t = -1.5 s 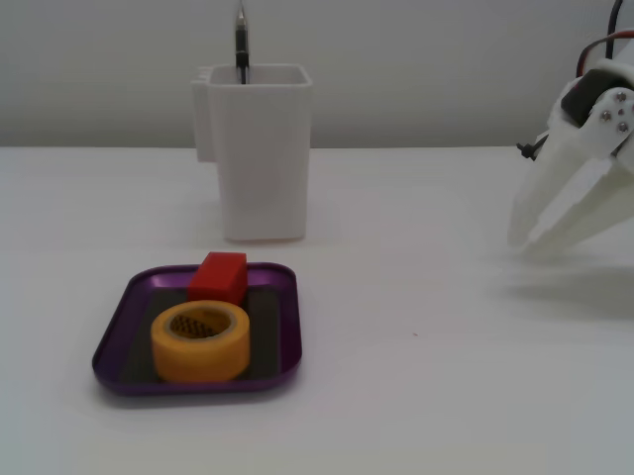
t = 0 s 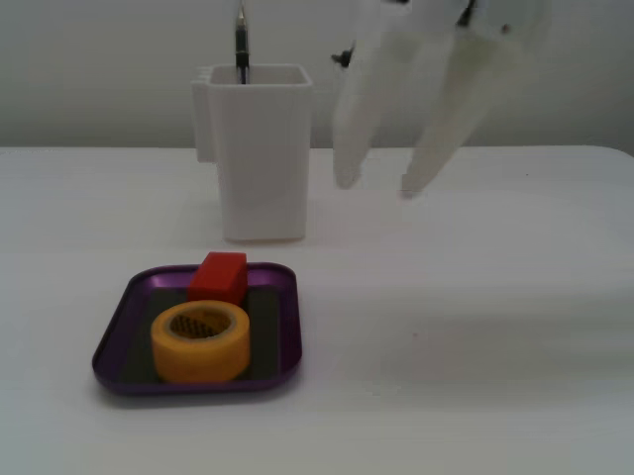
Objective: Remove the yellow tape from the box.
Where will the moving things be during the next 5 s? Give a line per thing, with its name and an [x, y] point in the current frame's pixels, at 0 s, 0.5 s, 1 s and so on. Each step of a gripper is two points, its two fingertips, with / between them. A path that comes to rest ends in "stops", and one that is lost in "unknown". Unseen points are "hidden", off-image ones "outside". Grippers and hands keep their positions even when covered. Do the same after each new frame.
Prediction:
yellow tape roll: [201, 341] [201, 341] [202, 342] [218, 347] [194, 177] [287, 62] [393, 178] [437, 276] [437, 281] stops
white robot gripper: [345, 187]/[407, 197] [228, 286]/[298, 287] [206, 336]/[276, 332] [234, 346]/[274, 356] [213, 171]/[252, 202] [304, 57]/[339, 96] [402, 170]/[436, 194] [444, 252]/[481, 268] [427, 162]/[483, 179] [475, 175]/[525, 205] [504, 221]/[533, 242]

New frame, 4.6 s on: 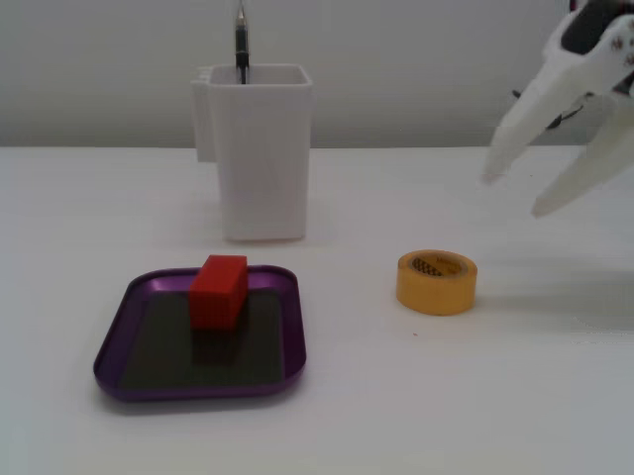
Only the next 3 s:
white robot gripper: [488, 182]/[536, 216] [507, 231]/[532, 248] [520, 253]/[532, 262] stops

